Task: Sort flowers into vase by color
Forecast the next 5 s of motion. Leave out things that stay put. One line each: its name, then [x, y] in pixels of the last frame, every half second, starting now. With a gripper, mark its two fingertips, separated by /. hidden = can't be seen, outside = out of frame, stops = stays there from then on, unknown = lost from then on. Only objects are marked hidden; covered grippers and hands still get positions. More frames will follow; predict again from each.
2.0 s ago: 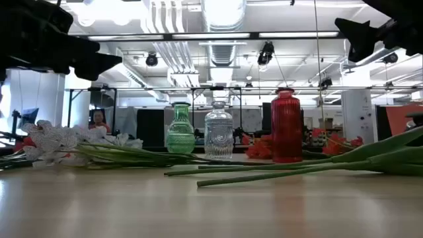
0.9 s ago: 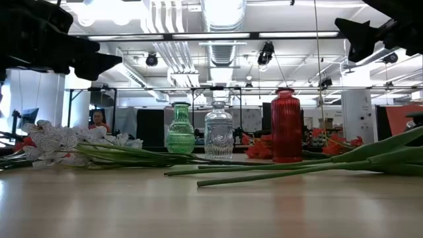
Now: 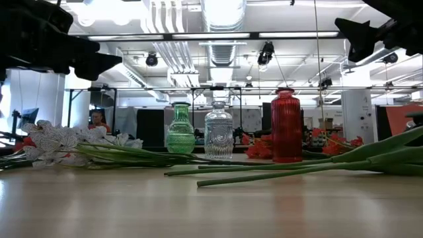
robot's left gripper: [120, 60]/[99, 49] [120, 60]/[99, 49] [115, 15]/outside [120, 33]/[113, 7] [127, 38]/[121, 11] [140, 57]/[138, 40] [143, 50]/[139, 36] [146, 37]/[145, 23] [144, 40]/[147, 32] [130, 47]/[135, 42] [115, 62]/[122, 60]
robot's right gripper: [354, 10]/[330, 31] [354, 8]/[330, 30] outside/[331, 26] [328, 24]/[322, 48] [324, 24]/[316, 49] [293, 29]/[291, 46] [270, 8]/[268, 25] [262, 6]/[265, 25] [309, 64]/[316, 67] [330, 105]/[331, 105] [332, 123]/[333, 122]

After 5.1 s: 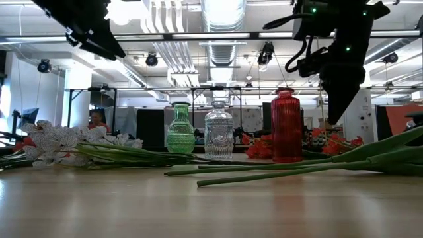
robot's left gripper: [116, 59]/[124, 57] [117, 55]/[126, 55] [118, 55]/[128, 54] [139, 55]/[143, 44] [140, 47]/[130, 21] [136, 67]/[121, 52] [127, 85]/[126, 85] stops
robot's right gripper: [331, 123]/[333, 122] [340, 118]/[344, 116] [387, 94]/[391, 99] [372, 64]/[362, 76] [336, 62]/[321, 70] [331, 107]/[315, 106] [335, 138]/[319, 131] [330, 152]/[319, 143] [342, 163]/[335, 158] [337, 163]/[335, 161] [334, 160]/[334, 160]

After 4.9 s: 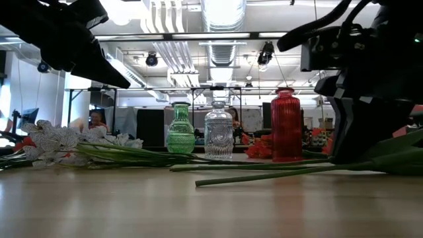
tulip with long green stem: [336, 157] [336, 142] [336, 121] [330, 85] [324, 50] [314, 34] [301, 20] [286, 8] [279, 7] [277, 20] [268, 34]
robot's left gripper: [127, 84]/[128, 86] [127, 84]/[128, 86] [127, 84]/[128, 86] [127, 84]/[128, 87] [127, 84]/[129, 86] [127, 83]/[129, 86] [127, 83]/[129, 86] [124, 91]/[122, 91] [125, 81]/[125, 84] [125, 60]/[134, 69] [132, 55]/[144, 66]
robot's right gripper: [336, 162]/[335, 162] [332, 151]/[332, 151] [330, 122]/[330, 122] [327, 67]/[327, 67] [325, 52]/[325, 52] [317, 36]/[317, 36] [301, 20]/[300, 19] [283, 6]/[283, 5] [278, 9]/[277, 9] [279, 18]/[278, 18] [255, 25]/[255, 25]

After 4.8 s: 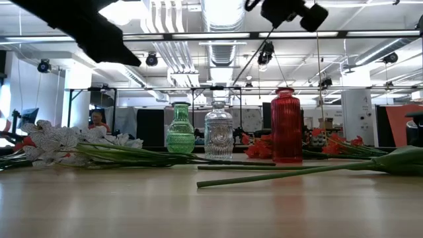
tulip with long green stem: [274, 28] [262, 40] [258, 44] [264, 36] [269, 29] [276, 22] [280, 20] [279, 22] [270, 31] [257, 40] [239, 43]
robot's left gripper: [130, 54]/[140, 64] [133, 63]/[144, 74] [139, 70]/[147, 72] [138, 64]/[144, 71] [145, 65]/[151, 75] [147, 62]/[153, 73] [148, 61]/[154, 71] [157, 56]/[162, 64] [154, 42]/[163, 53] [151, 41]/[160, 52] [144, 39]/[155, 53]
robot's right gripper: [275, 28]/[274, 27] [240, 25]/[240, 25] [246, 45]/[246, 45] [264, 35]/[264, 35] [271, 30]/[271, 30] [281, 28]/[281, 27] [280, 21]/[280, 20] [280, 21]/[279, 21] [275, 29]/[275, 29] [264, 41]/[264, 40] [234, 43]/[234, 43]

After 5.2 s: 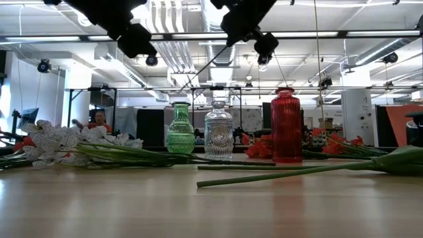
tulip with long green stem: [229, 43] [226, 41] [223, 39] [220, 37] [220, 37] [221, 38] [215, 50] [211, 53] [208, 52] stops
robot's left gripper: [144, 40]/[155, 53] [130, 36]/[143, 51] [159, 45]/[157, 48] outside outside outside outside outside outside outside outside
robot's right gripper: [228, 45]/[228, 44] [222, 35]/[222, 35] [220, 35]/[219, 35] [220, 35]/[219, 35] [220, 36]/[220, 36] [219, 38]/[219, 38] [213, 52]/[213, 52] [206, 53]/[206, 53] stops

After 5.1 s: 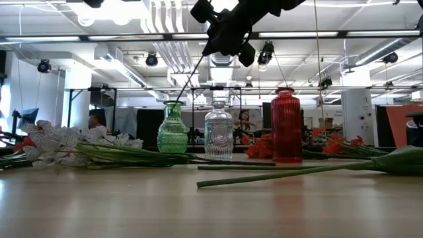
tulip with long green stem: [205, 52] [205, 52] [204, 52] [204, 52] [203, 53] [201, 55] [196, 67] [195, 68] [192, 66] [187, 63] [188, 64]
robot's right gripper: [204, 53]/[204, 53] [204, 53]/[204, 53] [204, 52]/[203, 52] [204, 52]/[203, 52] [203, 51]/[203, 50] [203, 50]/[199, 45] [203, 49]/[198, 43] [203, 47]/[196, 39] [200, 39]/[194, 27] stops

